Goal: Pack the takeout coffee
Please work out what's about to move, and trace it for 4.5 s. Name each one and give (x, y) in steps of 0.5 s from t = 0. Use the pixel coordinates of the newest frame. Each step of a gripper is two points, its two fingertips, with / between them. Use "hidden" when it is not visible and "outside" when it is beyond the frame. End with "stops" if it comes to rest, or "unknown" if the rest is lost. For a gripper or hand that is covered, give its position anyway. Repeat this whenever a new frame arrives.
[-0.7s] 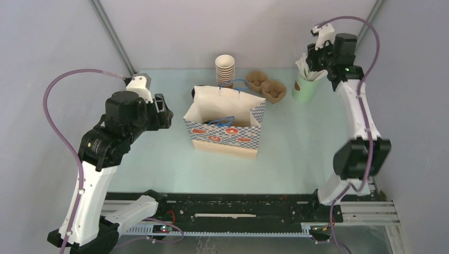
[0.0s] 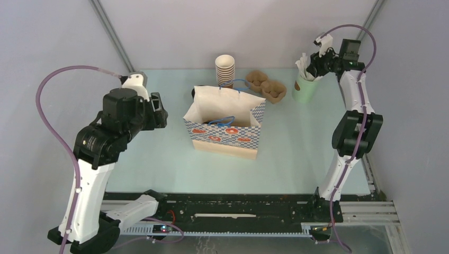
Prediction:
white paper-wrapped straw: (305, 74) (305, 74) (305, 74) (305, 74) (307, 72) (282, 65) (253, 58) hidden hidden hidden
robot's left gripper: (150, 114)/(166, 113) (151, 115)/(167, 115) (151, 115)/(167, 114) (151, 115)/(167, 114) (150, 115)/(167, 114) (150, 115)/(166, 114) (157, 116)/(173, 115) (154, 118)/(170, 117) (151, 119)/(167, 117) (144, 87)/(162, 84)
robot's right gripper: (307, 69)/(313, 65) (305, 72)/(311, 67) (302, 77)/(307, 74) (304, 72)/(304, 72) (310, 65)/(310, 65) (311, 34)/(311, 34) (254, 53)/(254, 53) (222, 96)/(222, 96) (218, 102)/(227, 81) (284, 60)/(316, 51)

